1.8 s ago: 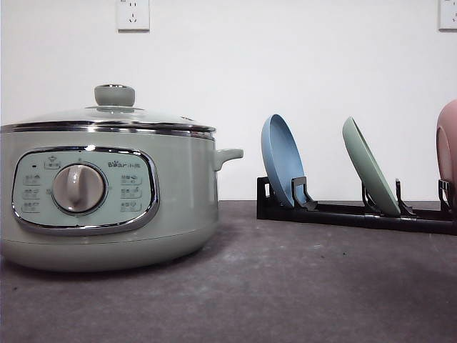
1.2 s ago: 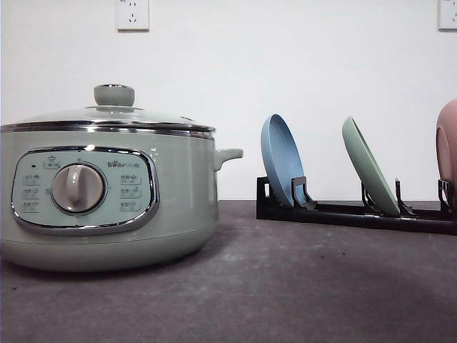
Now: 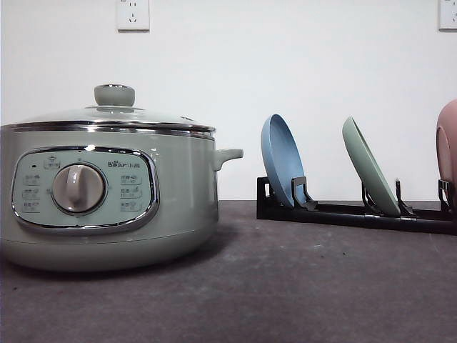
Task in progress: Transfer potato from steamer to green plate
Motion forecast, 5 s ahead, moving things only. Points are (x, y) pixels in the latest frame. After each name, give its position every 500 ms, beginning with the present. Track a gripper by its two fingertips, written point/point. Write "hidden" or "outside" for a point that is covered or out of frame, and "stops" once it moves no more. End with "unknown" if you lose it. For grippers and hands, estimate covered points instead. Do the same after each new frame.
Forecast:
green plate: (371, 167) (371, 167) (371, 167) (371, 167) (371, 167) (371, 167) (371, 167) (371, 167) (369, 135) (376, 70) (374, 100)
right gripper: outside outside outside (382, 0)/(423, 20) (352, 36)/(396, 57) (332, 101)/(370, 116) (335, 126)/(359, 132) (339, 130)/(350, 131) (342, 99)/(350, 99) (344, 31)/(351, 30) (340, 71)/(346, 68)

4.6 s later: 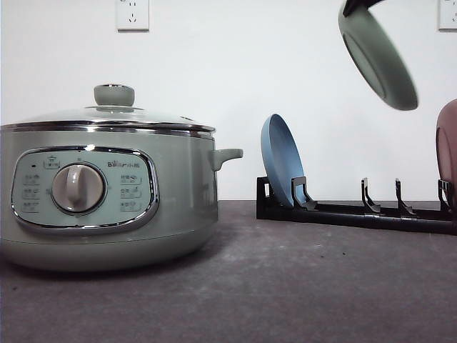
green plate: (378, 56) (374, 110) (369, 165) (368, 219) (364, 264) (361, 277) stops
right gripper: (344, 16)/(351, 14) (339, 85)/(345, 82) (333, 154)/(338, 150) (329, 222)/(333, 217) (317, 282)/(323, 273) (298, 271)/(317, 249) (238, 94)/(268, 104) (225, 10)/(252, 27) (227, 0)/(252, 19) (229, 0)/(255, 21) (231, 0)/(257, 24)

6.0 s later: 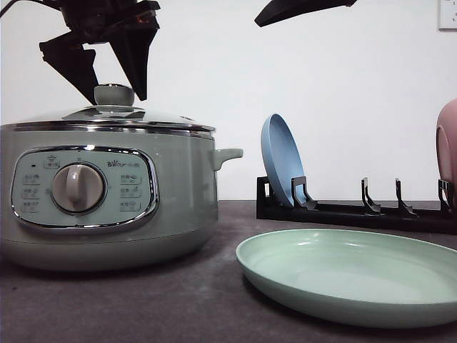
glass steamer lid: (110, 116) (110, 115) (103, 101) (60, 63) (5, 37) (0, 40) stops
left gripper: (97, 106)/(144, 101) (98, 105)/(139, 102) (91, 88)/(129, 86) (48, 44)/(83, 41) (0, 13)/(29, 11) outside outside outside outside outside outside
right gripper: (231, 0)/(258, 25) (231, 0)/(258, 25) (231, 0)/(258, 25) (231, 0)/(258, 25) (232, 0)/(258, 26) (232, 0)/(259, 26) (163, 0)/(197, 21) (102, 83)/(151, 99) (93, 138)/(144, 147) (96, 161)/(146, 166) (112, 113)/(158, 118)

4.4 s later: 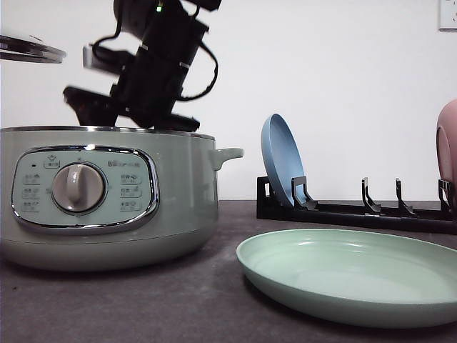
glass steamer lid: (0, 41) (0, 41) (0, 41) (0, 40) (0, 37) (0, 33) (8, 29) (27, 25) (69, 50) (97, 90) (104, 109)
brown potato: hidden hidden hidden (204, 23) (310, 46) (349, 142) (361, 215) (366, 251) stops
left gripper: outside outside outside outside outside (0, 9)/(8, 6) (0, 7)/(21, 4) (0, 5)/(32, 2) (71, 46)/(113, 43) (82, 71)/(123, 69) (92, 95)/(131, 94)
right gripper: (93, 171)/(144, 176) (109, 123)/(156, 127) (125, 75)/(168, 79) (181, 17)/(221, 22) (285, 44)/(331, 42) (319, 140)/(370, 136) (326, 212)/(385, 213) (322, 233)/(388, 241) (315, 157)/(379, 177) (321, 108)/(383, 132) (329, 104)/(392, 127)

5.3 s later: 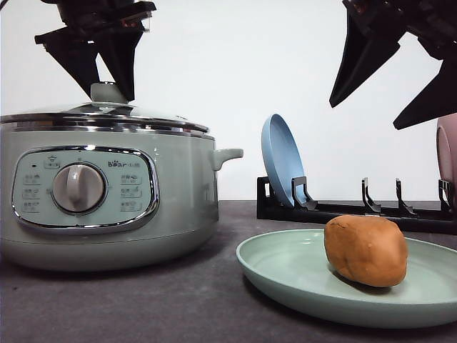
glass steamer lid: (104, 113) (113, 117) (113, 117) (110, 116) (109, 115) (106, 113) (107, 114) (108, 118) stops
right gripper: (332, 106)/(396, 128) (334, 111)/(398, 131) (335, 111)/(399, 132) (335, 111)/(399, 132) (336, 114)/(401, 134) (336, 114)/(401, 134) (336, 114)/(401, 134) (336, 114)/(401, 134) (326, 109)/(388, 135) (328, 111)/(370, 134) (345, 122)/(355, 129)

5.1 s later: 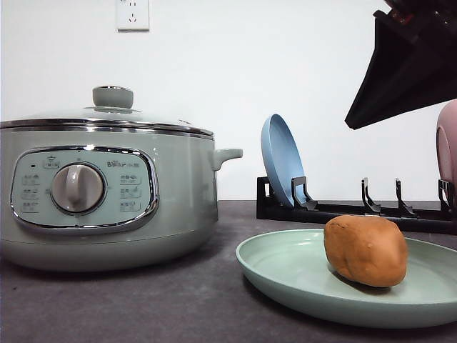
right gripper: (347, 124)/(353, 129) (347, 124)/(353, 129) (347, 124)/(353, 129) (347, 124)/(353, 129) (347, 124)/(353, 129) (347, 124)/(353, 129) (357, 108)/(363, 114) (373, 84)/(378, 89) outside outside outside

